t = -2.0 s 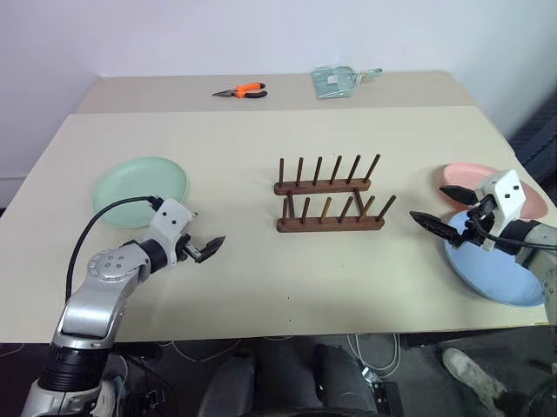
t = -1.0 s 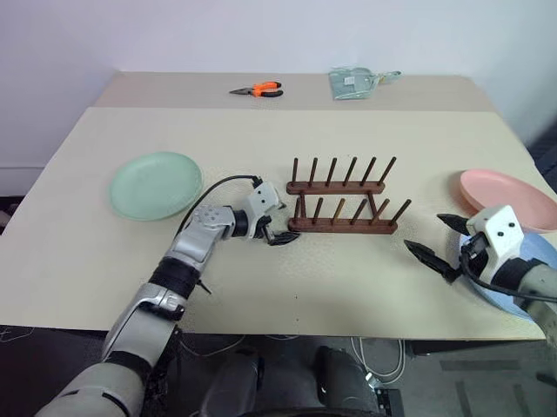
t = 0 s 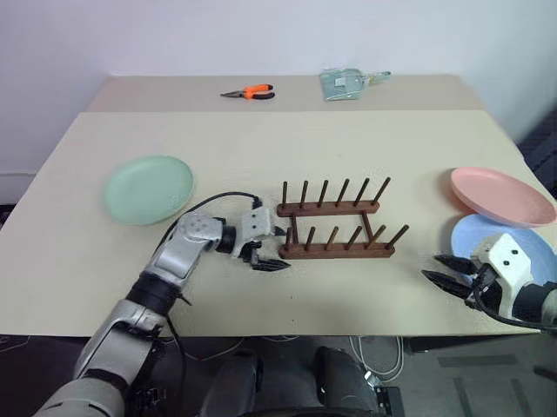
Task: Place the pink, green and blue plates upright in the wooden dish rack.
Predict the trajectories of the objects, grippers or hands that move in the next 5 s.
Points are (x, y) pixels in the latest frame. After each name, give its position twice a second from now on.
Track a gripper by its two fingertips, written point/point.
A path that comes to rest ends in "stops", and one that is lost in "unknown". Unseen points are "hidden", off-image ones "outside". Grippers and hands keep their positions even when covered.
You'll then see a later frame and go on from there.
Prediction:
wooden dish rack: (337, 223) (342, 224) (327, 192) (332, 189) (329, 188) (330, 187) (332, 187) (332, 187) (328, 186) stops
pink plate: (503, 197) (510, 202) (493, 195) (499, 195) (500, 186) (470, 166) (424, 139) (390, 161) (384, 158) stops
green plate: (149, 190) (157, 187) (145, 192) (146, 192) (144, 193) (144, 192) (146, 189) (147, 189) (143, 189) (170, 168) (238, 116)
blue plate: (508, 262) (515, 268) (500, 260) (504, 262) (502, 258) (504, 259) (507, 261) (509, 262) (502, 258) stops
left gripper: (292, 265)/(287, 233) (300, 276)/(296, 267) (293, 233)/(288, 226) (291, 242)/(285, 235) (303, 241)/(298, 233) (304, 242)/(299, 234) (303, 242)/(298, 234) (305, 248)/(292, 228) (179, 182)/(157, 184) (148, 180)/(141, 184) (192, 108)/(187, 110)
right gripper: (421, 270)/(433, 256) (370, 261)/(376, 257) (361, 224)/(366, 222) (448, 210)/(476, 175) (478, 202)/(485, 202) (458, 181)/(463, 185) (419, 147)/(426, 148) (396, 134)/(418, 132) (387, 117)/(427, 83) (295, 188)/(315, 136) (273, 187)/(285, 136)

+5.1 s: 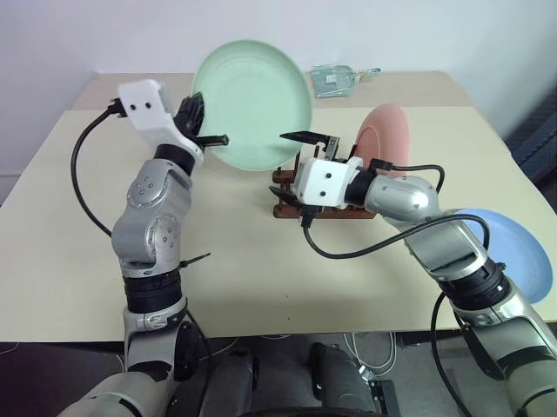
green plate: (252, 105) (278, 105) (320, 42) (345, 107) (341, 128) (337, 146) (335, 157) stops
blue plate: (498, 256) (498, 256) (499, 258) (494, 255) (495, 254) (496, 253) (499, 235) (470, 140) (311, 69) (284, 136) (288, 158)
left gripper: (201, 94)/(197, 96) (225, 91)/(219, 94) (187, 136)/(158, 131) (272, 242)/(259, 226) (281, 244)/(268, 227) (291, 247)/(279, 228) (300, 248)/(287, 229) (292, 244)/(280, 226) (256, 233)/(242, 217) (244, 236)/(230, 221) (247, 236)/(233, 221)
right gripper: (269, 187)/(279, 136) (277, 169)/(276, 162) (316, 101)/(326, 97) (340, 107)/(348, 107) (365, 160)/(382, 153) (398, 220)/(425, 206) (429, 241)/(453, 228) (437, 137)/(446, 132) (325, 23)/(333, 19) (285, 93)/(294, 88) (312, 86)/(335, 66)

